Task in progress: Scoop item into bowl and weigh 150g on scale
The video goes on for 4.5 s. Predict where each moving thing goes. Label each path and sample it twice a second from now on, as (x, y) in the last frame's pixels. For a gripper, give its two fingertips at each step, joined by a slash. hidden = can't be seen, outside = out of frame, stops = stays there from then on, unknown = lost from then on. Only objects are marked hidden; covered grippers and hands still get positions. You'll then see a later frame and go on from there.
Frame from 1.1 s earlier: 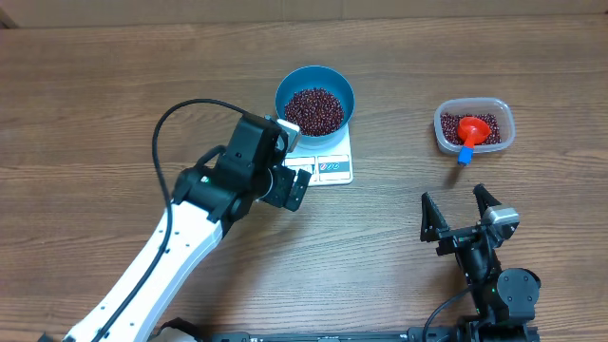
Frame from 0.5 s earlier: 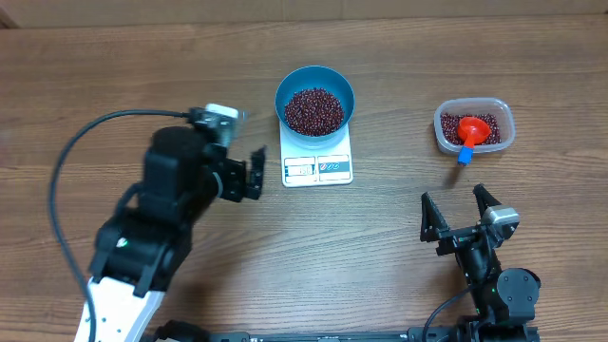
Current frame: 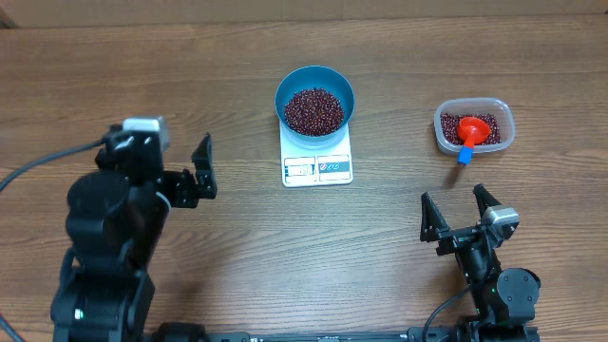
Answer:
robot's left gripper: (145, 135)/(208, 138) (133, 160)/(192, 156) (141, 183)/(197, 180) (145, 194)/(198, 189) (149, 205)/(200, 197) stops

